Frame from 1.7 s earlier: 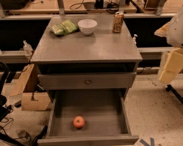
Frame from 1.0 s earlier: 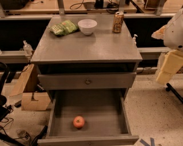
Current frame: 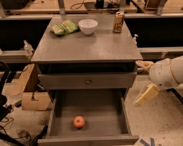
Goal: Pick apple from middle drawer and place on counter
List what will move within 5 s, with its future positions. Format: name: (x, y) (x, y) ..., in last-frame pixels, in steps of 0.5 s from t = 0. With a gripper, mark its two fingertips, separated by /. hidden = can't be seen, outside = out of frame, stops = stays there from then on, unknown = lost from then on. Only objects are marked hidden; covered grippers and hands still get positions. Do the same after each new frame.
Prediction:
robot gripper: (136, 62)/(136, 104) (133, 64)/(133, 107) (130, 65)/(130, 110) (118, 73)/(116, 114) (107, 82)/(102, 118) (96, 90)/(90, 123) (93, 93)/(87, 125) (91, 96)/(85, 128) (88, 101)/(83, 131) (86, 103)/(81, 132) (83, 106)/(79, 131)

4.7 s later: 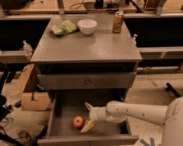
red apple: (79, 122) (79, 122) (79, 122) (78, 122) (79, 121) (84, 108) (87, 90) (86, 66) (84, 48) (77, 44) (72, 42)
robot gripper: (85, 103)/(81, 132) (82, 107)/(78, 131) (78, 111)/(76, 130) (76, 114)/(74, 129) (76, 113)/(75, 127) (80, 101)/(80, 116) (82, 82)/(81, 98) (81, 58)/(79, 73) (80, 41)/(75, 53) (74, 36)/(69, 48) (69, 35)/(64, 47)

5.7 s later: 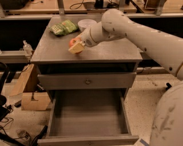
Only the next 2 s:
robot gripper: (74, 40)/(69, 50) (75, 41)/(70, 52) (78, 39)/(71, 53) (82, 37)/(70, 56) (85, 34)/(69, 58)

